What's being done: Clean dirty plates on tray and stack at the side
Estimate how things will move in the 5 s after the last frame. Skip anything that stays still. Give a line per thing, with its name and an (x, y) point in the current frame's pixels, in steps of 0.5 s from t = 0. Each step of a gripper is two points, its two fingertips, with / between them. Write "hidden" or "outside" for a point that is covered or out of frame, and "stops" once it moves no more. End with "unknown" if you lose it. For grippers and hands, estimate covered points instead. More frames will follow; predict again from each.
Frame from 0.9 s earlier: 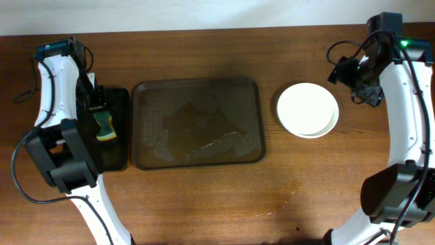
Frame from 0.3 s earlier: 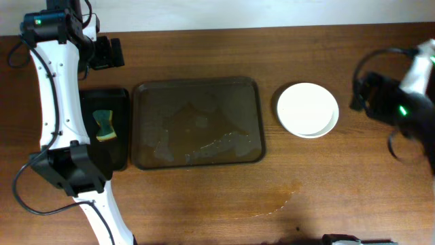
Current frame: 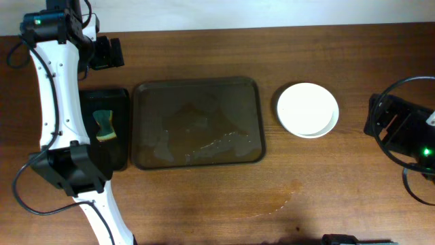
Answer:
robot's left gripper: (87, 68)/(122, 60) (88, 68)/(122, 60) (88, 68)/(122, 60) (88, 68)/(122, 60) (88, 68)/(122, 60) (65, 52)/(108, 46) (79, 127)/(124, 125) (99, 152)/(139, 153) (103, 154)/(142, 156) stops
robot's right gripper: (373, 98)/(422, 113) (352, 96)/(402, 97) (306, 146)/(344, 138) (299, 152)/(334, 144) stops

